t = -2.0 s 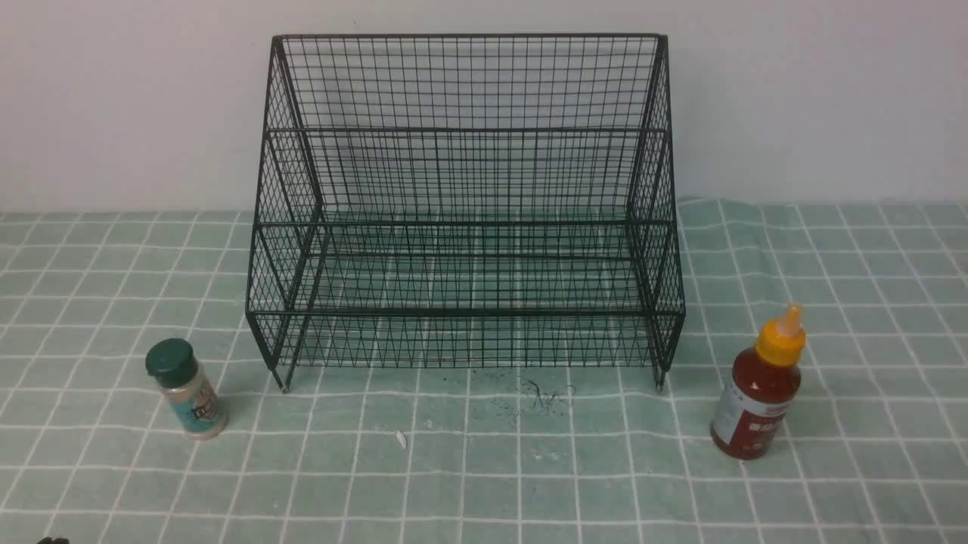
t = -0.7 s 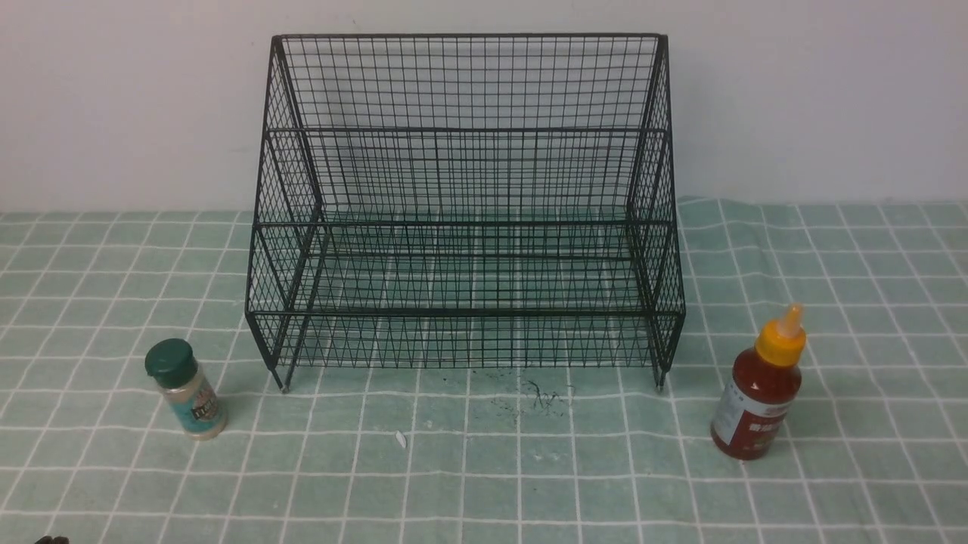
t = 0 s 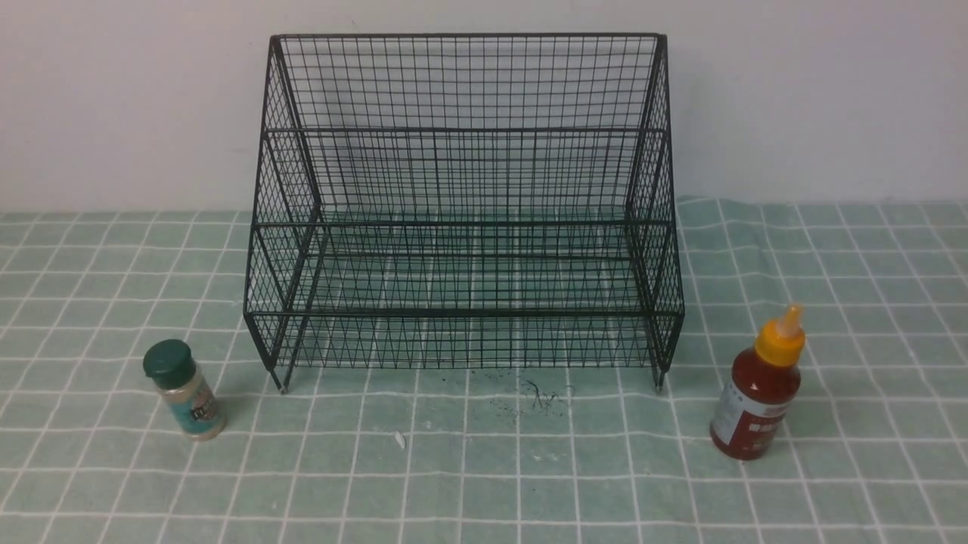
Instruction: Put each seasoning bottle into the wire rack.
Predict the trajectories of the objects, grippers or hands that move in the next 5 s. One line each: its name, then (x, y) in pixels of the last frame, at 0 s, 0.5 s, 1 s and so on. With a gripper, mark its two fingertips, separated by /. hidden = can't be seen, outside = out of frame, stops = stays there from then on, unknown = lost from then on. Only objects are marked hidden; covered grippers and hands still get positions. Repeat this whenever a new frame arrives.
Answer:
red sauce bottle with yellow cap: (758, 393) (758, 393) (774, 408) (755, 358) (623, 244) (578, 270) (571, 283) stops
small shaker with green cap: (186, 388) (186, 388) (186, 388) (186, 388) (186, 388) (186, 388) (186, 388) (186, 388) (176, 385) (161, 350) (268, 257)
robot's left gripper: outside (83, 529)/(83, 529) (121, 513)/(121, 513) (116, 504)/(116, 504) (117, 501)/(117, 501) (116, 503)/(116, 503) (78, 376)/(78, 376) (97, 322)/(130, 324) (142, 364)/(206, 368) (94, 310)/(139, 315) (276, 221)/(315, 235)
robot's right gripper: outside (865, 266)/(902, 260) (738, 339)/(799, 324) (770, 314)/(807, 301) (592, 150)/(626, 135) (557, 243)/(586, 230) (559, 149)/(626, 129) outside outside outside outside

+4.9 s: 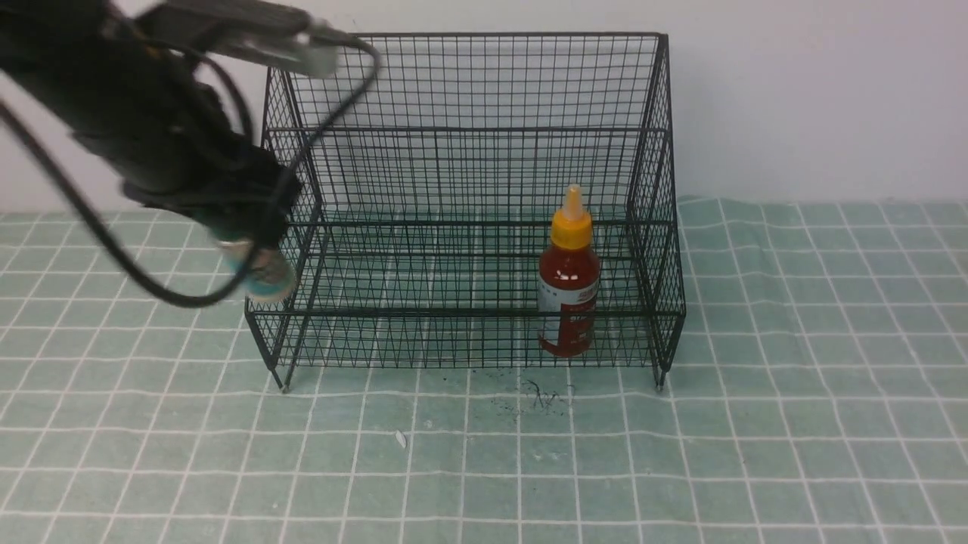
small shaker with green cap: (253, 255) (331, 264) (333, 288) (334, 298) stops
robot's left gripper: (239, 221)/(280, 235) (324, 242)/(360, 253) (324, 283)/(369, 297) (280, 184)/(290, 187) (106, 320)/(106, 320) outside outside outside outside stops

